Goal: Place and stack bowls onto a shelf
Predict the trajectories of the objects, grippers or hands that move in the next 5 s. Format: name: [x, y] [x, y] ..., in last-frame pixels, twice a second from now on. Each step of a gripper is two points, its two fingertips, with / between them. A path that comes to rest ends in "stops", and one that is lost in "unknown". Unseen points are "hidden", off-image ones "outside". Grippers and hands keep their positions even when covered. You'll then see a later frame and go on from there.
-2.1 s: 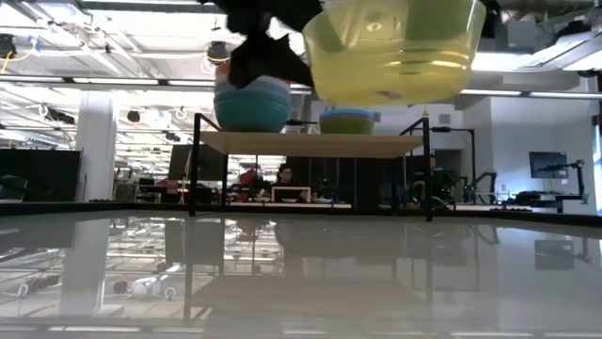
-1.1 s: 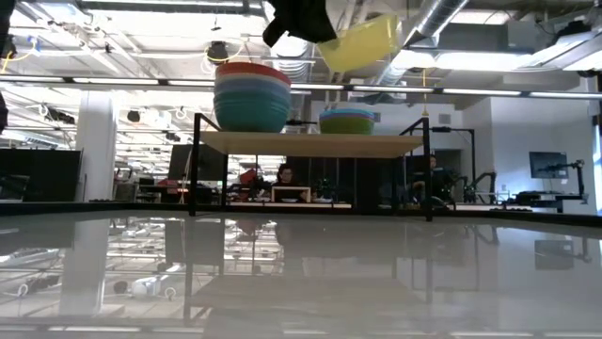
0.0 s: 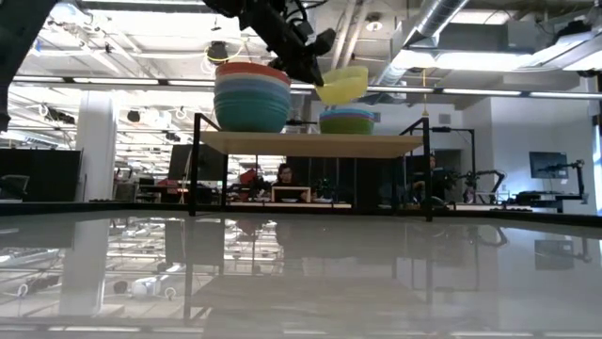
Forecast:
translucent yellow bowl: [342, 86] [345, 92] [344, 100] [346, 114] stops
robot's left gripper: [323, 83]/[323, 83] [332, 86]/[332, 86] [329, 97]/[329, 97] [323, 102]/[331, 98] [308, 52]/[317, 47] [240, 3]/outside outside [179, 39]/[179, 39] [169, 44]/[169, 44] [160, 49]/[160, 49] [158, 64]/[158, 64]
robot's right gripper: outside outside outside outside outside outside outside [458, 12]/[458, 12] [486, 18]/[486, 18] [492, 35]/[491, 35] [492, 41]/[492, 41]

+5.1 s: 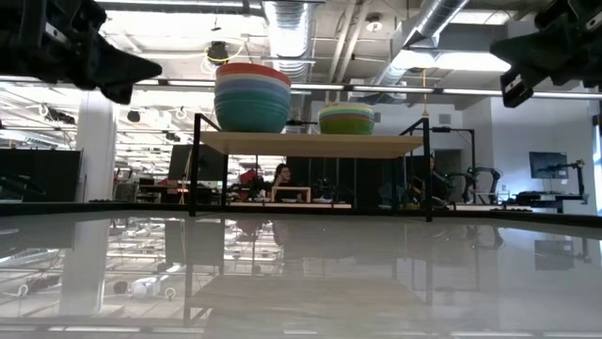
robot's left gripper: [158, 67]/[158, 67] [156, 89]/[156, 89] [146, 118]/[146, 118] stops
robot's right gripper: [492, 45]/[491, 45] [486, 74]/[486, 74] [482, 82]/[479, 86] stops

